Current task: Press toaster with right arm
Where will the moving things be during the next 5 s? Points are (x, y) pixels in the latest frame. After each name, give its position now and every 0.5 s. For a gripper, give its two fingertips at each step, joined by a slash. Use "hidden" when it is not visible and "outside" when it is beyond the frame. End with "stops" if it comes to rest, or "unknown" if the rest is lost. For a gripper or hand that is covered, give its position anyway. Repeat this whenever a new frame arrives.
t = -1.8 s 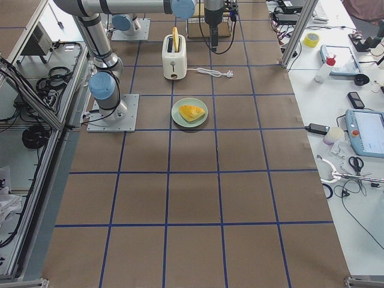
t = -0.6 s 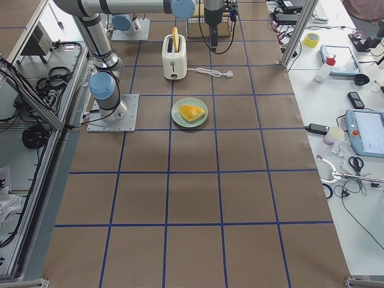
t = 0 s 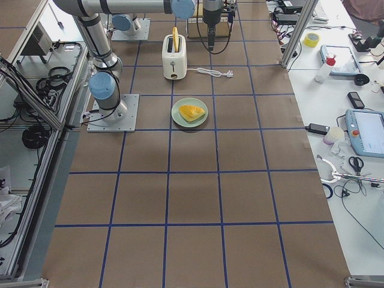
robot's right gripper: (211, 38)/(211, 51) (193, 37)/(190, 49) (180, 46)/(178, 56) (178, 53)/(176, 61) (170, 61)/(170, 61) (170, 58)/(170, 58) (170, 61)/(170, 61) (171, 62)/(171, 62) (171, 64)/(171, 64) (171, 67)/(171, 67) (171, 69)/(171, 69)

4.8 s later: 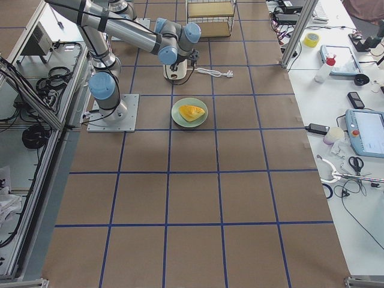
toaster lever: (173, 70) (173, 69) (173, 68) (173, 62) stops
robot's right gripper: (171, 68)/(171, 68) (171, 70)/(171, 70) (175, 69)/(175, 69) (181, 62)/(181, 62) (189, 57)/(188, 59) (201, 43)/(199, 55) (208, 40)/(209, 51) (209, 35)/(210, 47) (209, 33)/(209, 46) (212, 36)/(215, 48) (217, 37)/(219, 49)

